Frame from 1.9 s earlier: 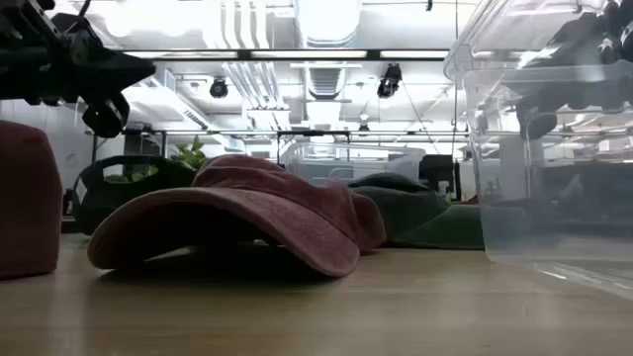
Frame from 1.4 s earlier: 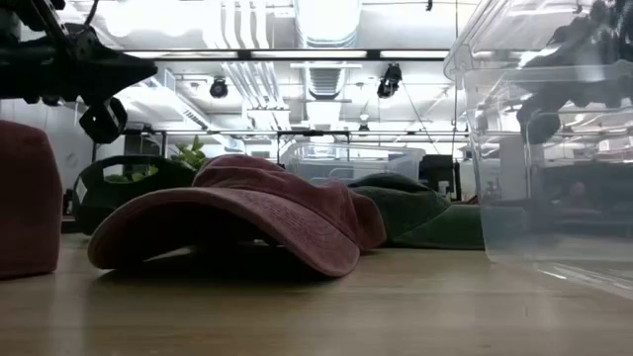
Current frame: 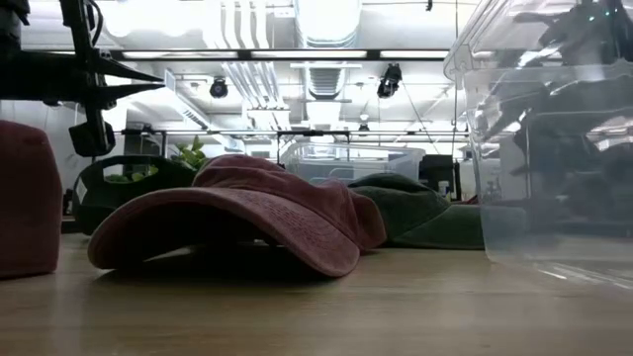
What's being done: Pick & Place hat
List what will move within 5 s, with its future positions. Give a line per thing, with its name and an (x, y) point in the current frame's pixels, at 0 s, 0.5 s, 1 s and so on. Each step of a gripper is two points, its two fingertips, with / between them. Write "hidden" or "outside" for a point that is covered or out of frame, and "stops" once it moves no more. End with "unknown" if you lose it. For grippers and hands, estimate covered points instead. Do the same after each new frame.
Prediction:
dark green cap: (427, 213) (427, 213) (426, 214) (417, 208) (388, 171) (363, 125) (346, 68) (316, 48) (294, 40) (280, 32) (269, 27)
left gripper: (164, 80)/(165, 86) (164, 80)/(166, 86) (164, 81)/(166, 87) (164, 77)/(165, 83) (160, 58)/(162, 64) (158, 46)/(159, 52) outside outside outside outside outside
right gripper: (469, 117)/(481, 141) (469, 147)/(482, 171) (469, 178)/(484, 202) (468, 189)/(476, 199) (446, 127)/(454, 134) (422, 69)/(428, 75) (392, 20)/(398, 23) (361, 0)/(365, 1) outside outside outside

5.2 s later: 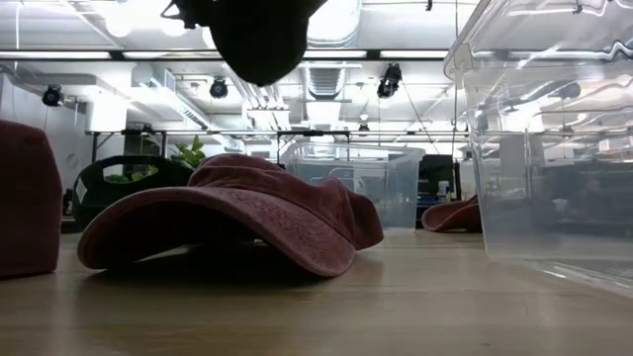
dark green cap: (265, 25) (251, 15) (240, 7) (237, 3) (236, 2) (258, 10) (308, 34) (330, 75) (343, 121) (357, 167) (360, 176)
right gripper: outside outside outside outside outside outside (336, 4)/(340, 12) (345, 36)/(352, 46) (356, 77)/(368, 90) (368, 117)/(383, 133) (378, 71)/(392, 93)

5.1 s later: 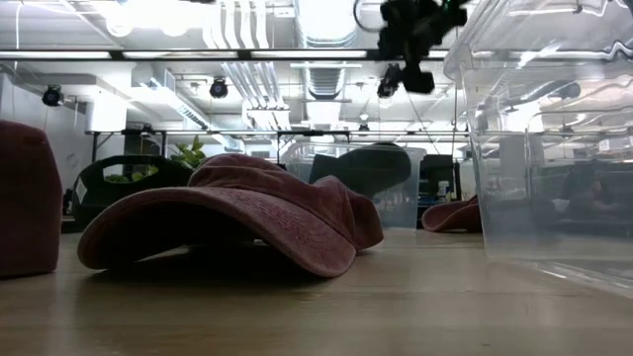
dark green cap: (160, 201) (160, 201) (160, 201) (160, 201) (160, 201) (158, 201) (142, 150) (151, 29) hidden hidden hidden
right gripper: (380, 57)/(394, 81) (350, 13)/(358, 45) (304, 15)/(316, 50) (268, 114)/(291, 133) (243, 184)/(271, 193) (237, 200)/(256, 209) (225, 157)/(233, 162) (215, 42)/(223, 47) outside outside outside

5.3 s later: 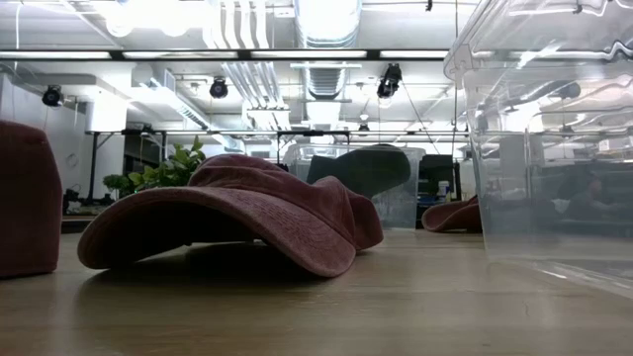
dark green cap: hidden hidden hidden (358, 116) (361, 151) (361, 159) (360, 156) (360, 155) (358, 152) (357, 149) (359, 133)
right gripper: outside outside outside (396, 105)/(403, 108) (393, 141)/(400, 143) (388, 149)/(396, 151) (366, 125)/(373, 128) (340, 111)/(347, 115) (343, 122)/(350, 126) (346, 134)/(353, 136) (355, 122)/(362, 124)

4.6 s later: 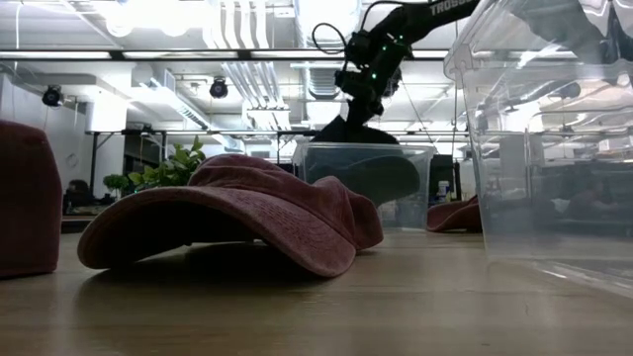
dark green cap: (357, 148) (359, 129) (361, 133) (362, 157) (364, 165) (365, 166) (365, 167) (365, 168) (366, 169) (365, 171) (361, 172)
right gripper: (347, 136)/(354, 138) (356, 118)/(364, 120) (362, 124)/(369, 126) (356, 149)/(365, 150) (347, 135)/(355, 137) (352, 144)/(363, 145) (353, 161)/(366, 161) (346, 165)/(357, 165) (339, 175)/(349, 175) (339, 173)/(348, 173) (345, 140)/(352, 141)

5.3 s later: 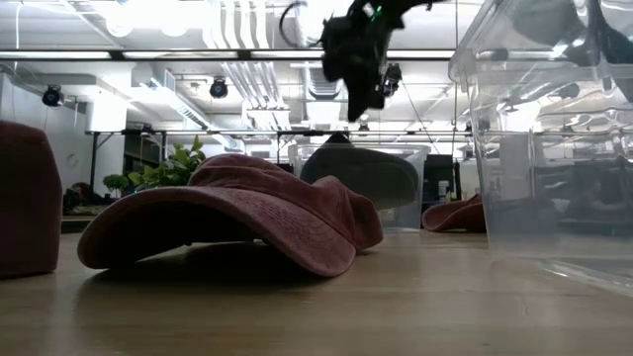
faded red cap: (485, 214) (485, 214) (485, 214) (485, 214) (485, 214) (485, 214) (490, 206) (496, 197) (482, 157) (453, 96) (425, 35)
right gripper: (348, 120)/(354, 122) (407, 92)/(415, 96) (466, 65)/(475, 70) (489, 87)/(501, 91) (487, 140)/(505, 144) (486, 194)/(508, 197) (490, 194)/(507, 196) (495, 180)/(506, 182) outside outside outside

